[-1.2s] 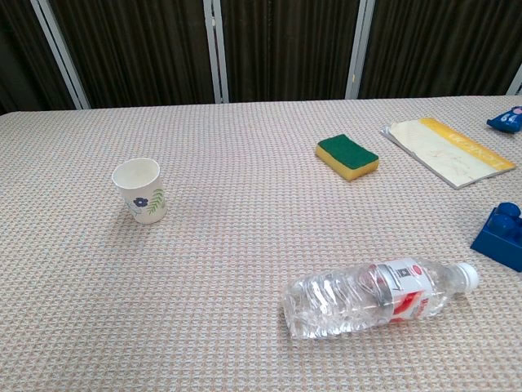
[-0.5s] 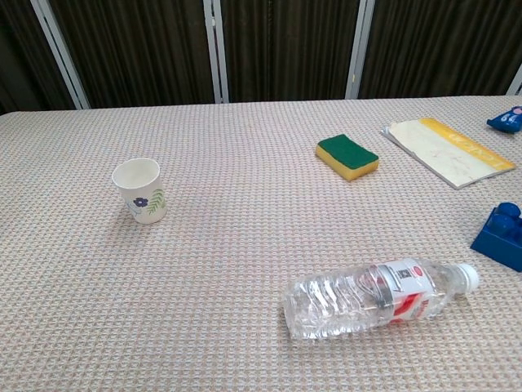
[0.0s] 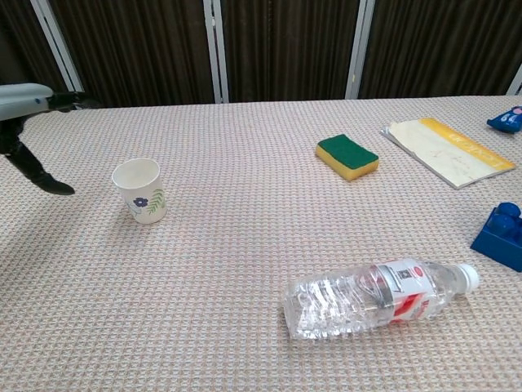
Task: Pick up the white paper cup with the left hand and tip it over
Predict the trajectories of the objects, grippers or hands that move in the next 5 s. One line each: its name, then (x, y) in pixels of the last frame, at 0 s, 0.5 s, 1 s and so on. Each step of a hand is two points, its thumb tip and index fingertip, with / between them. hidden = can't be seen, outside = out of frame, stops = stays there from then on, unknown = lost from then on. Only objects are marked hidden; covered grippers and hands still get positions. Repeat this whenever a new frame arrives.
white paper cup with floral print: (141, 191) (141, 192) (143, 192) (133, 203) (106, 218) (93, 219) (95, 220) (102, 218) (148, 194) (143, 214) (130, 222)
left robot hand: (73, 192)/(99, 105) (117, 198)/(135, 138) (138, 202)/(148, 159) (126, 212)/(133, 174) (98, 230)/(116, 185) (95, 231)/(121, 179) (105, 235)/(127, 197) (117, 231)/(129, 197) (164, 199)/(162, 162) (155, 219)/(151, 181) (118, 231)/(120, 169)

